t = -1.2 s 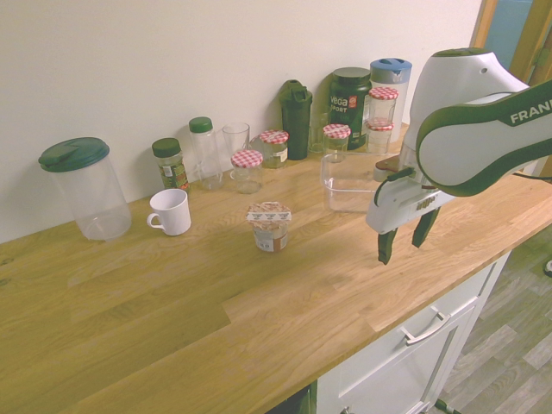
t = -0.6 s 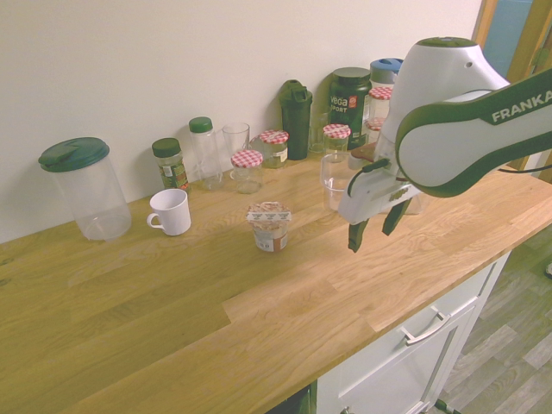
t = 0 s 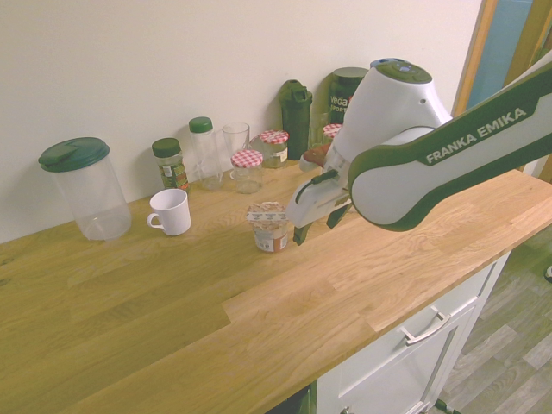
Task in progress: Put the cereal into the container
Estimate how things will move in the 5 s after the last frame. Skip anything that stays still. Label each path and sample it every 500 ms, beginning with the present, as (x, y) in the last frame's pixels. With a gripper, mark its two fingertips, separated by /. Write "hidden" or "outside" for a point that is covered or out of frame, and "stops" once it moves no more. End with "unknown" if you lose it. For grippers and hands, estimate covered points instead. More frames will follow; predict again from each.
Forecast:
small cereal cup: (269, 227) (269, 227) (266, 228) (259, 228) (256, 226) (255, 221) (285, 194) (332, 164) (383, 151) (401, 158) (404, 165)
gripper: (337, 220)/(307, 236) (313, 225)/(284, 242) (295, 219)/(265, 236) (278, 216)/(249, 233) (274, 216)/(245, 232) (270, 216)/(247, 228) (290, 197)/(266, 209) (347, 154)/(323, 163) (401, 144)/(376, 152) (419, 152)/(395, 159) (416, 162)/(393, 168)

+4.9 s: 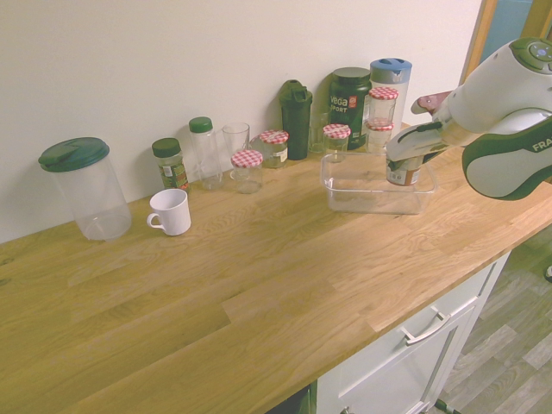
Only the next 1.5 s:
small cereal cup: (405, 163) (403, 169) (401, 176) (399, 182)
gripper: (420, 159)/(396, 164) (405, 171)/(383, 176) (410, 171)/(388, 175) (421, 168)/(393, 173)

